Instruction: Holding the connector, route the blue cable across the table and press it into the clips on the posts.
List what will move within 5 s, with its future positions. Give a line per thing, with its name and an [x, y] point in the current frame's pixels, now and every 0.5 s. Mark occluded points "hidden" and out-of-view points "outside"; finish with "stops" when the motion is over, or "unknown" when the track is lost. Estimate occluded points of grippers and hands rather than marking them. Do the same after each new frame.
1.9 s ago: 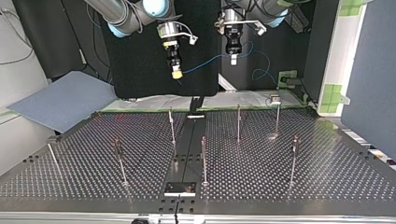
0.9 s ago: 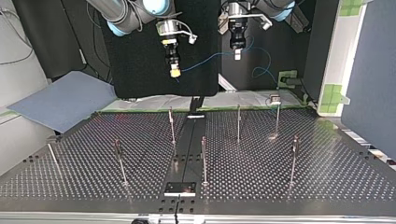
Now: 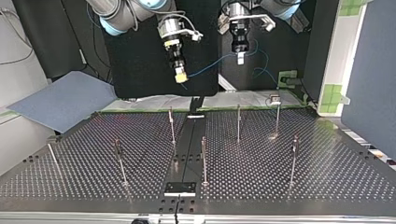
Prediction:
yellow connector: [181, 77] [199, 83] [211, 88] [217, 97] [224, 106] [226, 119] [230, 137] [232, 143] stops
blue cable: [246, 65] [256, 72] [267, 75] [269, 84] [275, 92] [279, 100] [283, 110] [286, 115] [288, 117] [290, 120] [290, 122]
robot's left gripper: [240, 63] [254, 76] [268, 81] [281, 93] [294, 103] [299, 114] [313, 129] [320, 138] [320, 142] [321, 148] [326, 162]
robot's right gripper: [182, 78] [199, 83] [211, 87] [218, 96] [225, 105] [227, 117] [230, 135] [239, 140] [240, 136] [235, 138] [233, 140]

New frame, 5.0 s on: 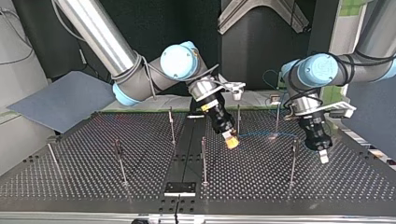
yellow connector: [232, 142] [231, 145] [228, 151] [226, 154] [224, 155] [225, 149] [224, 147] [222, 146] [221, 146] stops
blue cable: [290, 122] [291, 124] [289, 125] [288, 125] [287, 125] [285, 123] [283, 121] stops
robot's left gripper: [326, 162] [333, 166] [327, 171] [326, 170] [331, 164] [323, 147] [300, 130] [302, 124] [298, 118] [293, 122] [285, 130]
robot's right gripper: [233, 140] [232, 142] [231, 146] [225, 155] [225, 154] [227, 145] [225, 144] [223, 143] [222, 143] stops

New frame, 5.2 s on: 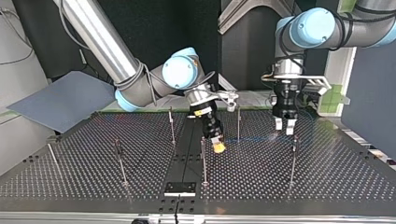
yellow connector: [218, 147] [221, 145] [221, 145] [221, 145] [221, 145] [221, 145] [219, 136] [217, 126] [215, 117] [213, 113] [209, 112]
blue cable: [282, 121] [282, 119] [282, 119] [282, 119] [282, 119] [282, 119] [280, 117] [277, 115] [276, 112] [275, 111] [273, 110]
robot's left gripper: [285, 131] [280, 130] [273, 129] [267, 140] [267, 144] [268, 144] [272, 135] [269, 118] [263, 113] [261, 109] [255, 105]
robot's right gripper: [220, 144] [222, 143] [222, 142] [222, 142] [222, 142] [222, 142] [220, 135] [216, 124] [216, 113] [213, 110] [210, 109]

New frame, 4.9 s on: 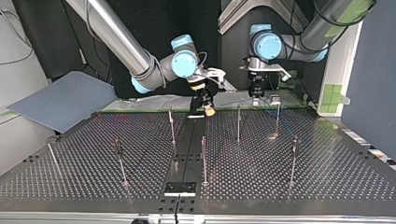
yellow connector: [210, 111] [204, 114] [197, 118] [192, 122] [190, 124] stops
blue cable: [273, 110] [272, 111] [270, 114] [269, 118] stops
robot's left gripper: [256, 105] [258, 111] [258, 119] [262, 127] [262, 129] [262, 124] [260, 115] [253, 100] [234, 99] [229, 104] [225, 106]
robot's right gripper: [211, 109] [204, 111] [198, 114] [193, 119] [192, 122] stops

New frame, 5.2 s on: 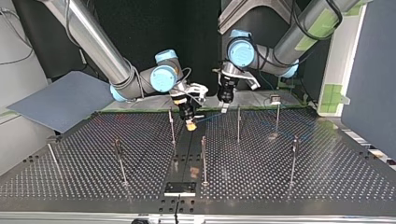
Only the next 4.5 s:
yellow connector: [191, 126] [191, 126] [192, 126] [192, 126] [189, 131] [186, 135] [178, 141] [168, 148] [169, 144] [166, 147]
blue cable: [268, 118] [268, 118] [268, 118] [268, 118] [267, 118] [266, 119] [264, 119] [261, 119] [260, 120] [259, 124]
robot's left gripper: [223, 108] [222, 120] [224, 119] [226, 118] [225, 118] [226, 124] [227, 129] [227, 135] [223, 141] [226, 148]
robot's right gripper: [193, 123] [192, 123] [192, 123] [193, 123] [192, 128] [189, 130] [181, 139] [171, 145] [173, 138] [169, 143]

